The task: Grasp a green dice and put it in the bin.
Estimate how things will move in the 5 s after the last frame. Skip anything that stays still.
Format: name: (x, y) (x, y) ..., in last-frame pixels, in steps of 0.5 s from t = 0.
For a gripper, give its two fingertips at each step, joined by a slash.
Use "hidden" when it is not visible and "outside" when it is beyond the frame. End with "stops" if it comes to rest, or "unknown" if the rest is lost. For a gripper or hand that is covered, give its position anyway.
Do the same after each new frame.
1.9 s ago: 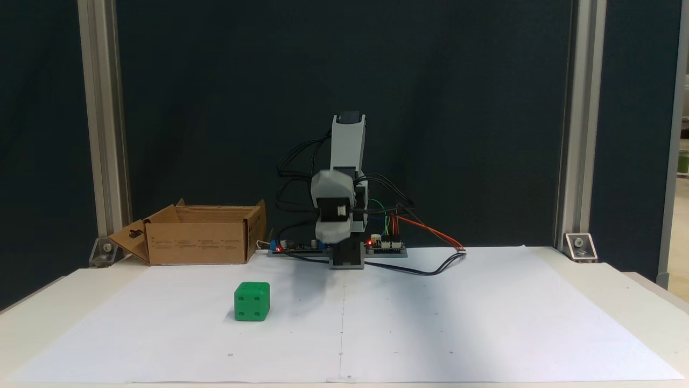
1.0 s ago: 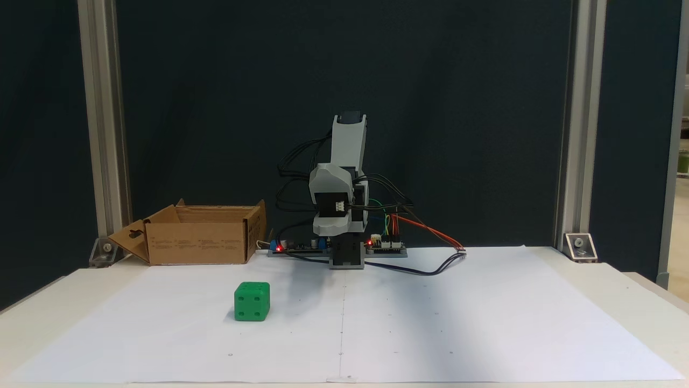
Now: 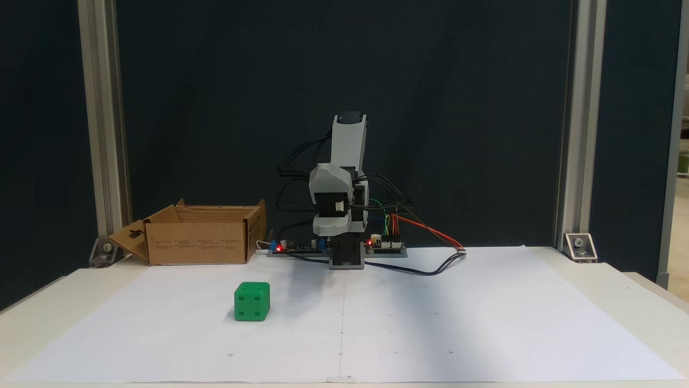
gripper: (336, 141)/(336, 185) (333, 153)/(334, 199) (312, 176)/(318, 218) (268, 195)/(284, 215) (265, 204)/(271, 213) (233, 229)/(241, 230) (230, 256)/(238, 252) (227, 268)/(236, 263) (225, 287)/(238, 280) (225, 299)/(239, 293) (226, 308)/(239, 302)

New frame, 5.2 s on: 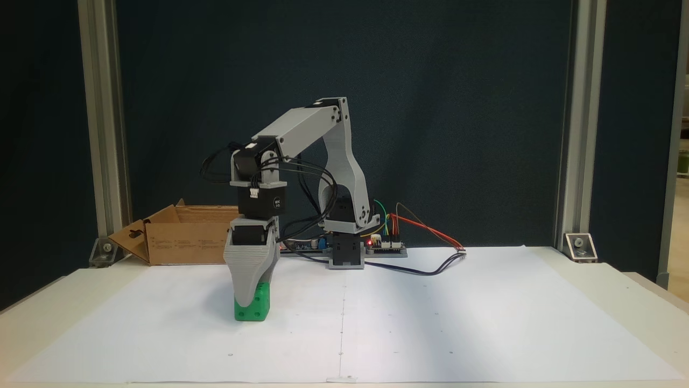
green dice: (252, 302) (252, 302) (252, 302) (251, 282) (250, 233) (244, 196) (222, 206) (200, 216) hidden hidden hidden
gripper: (230, 312)/(242, 306) (233, 314)/(244, 309) (227, 320)/(239, 315) (224, 325)/(236, 320) (226, 326)/(232, 323) (190, 155)/(203, 168) (160, 143)/(176, 153) (158, 219)/(175, 223) (151, 219)/(181, 228) (110, 99)/(135, 133) (233, 132)/(254, 176)

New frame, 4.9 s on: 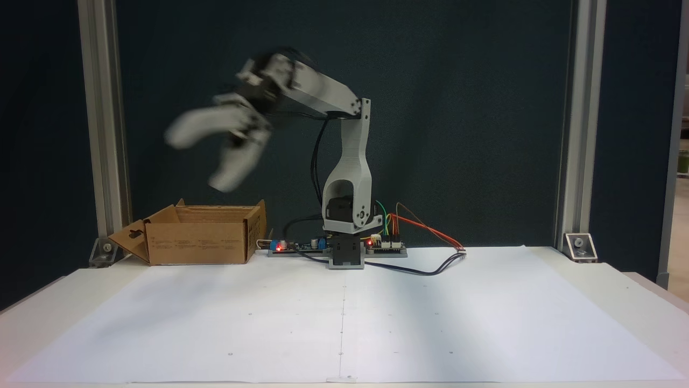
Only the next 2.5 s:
gripper: (171, 112)/(200, 157) (327, 166)/(331, 209) (348, 171)/(350, 217) (348, 141)/(350, 186) (347, 114)/(349, 153) unknown

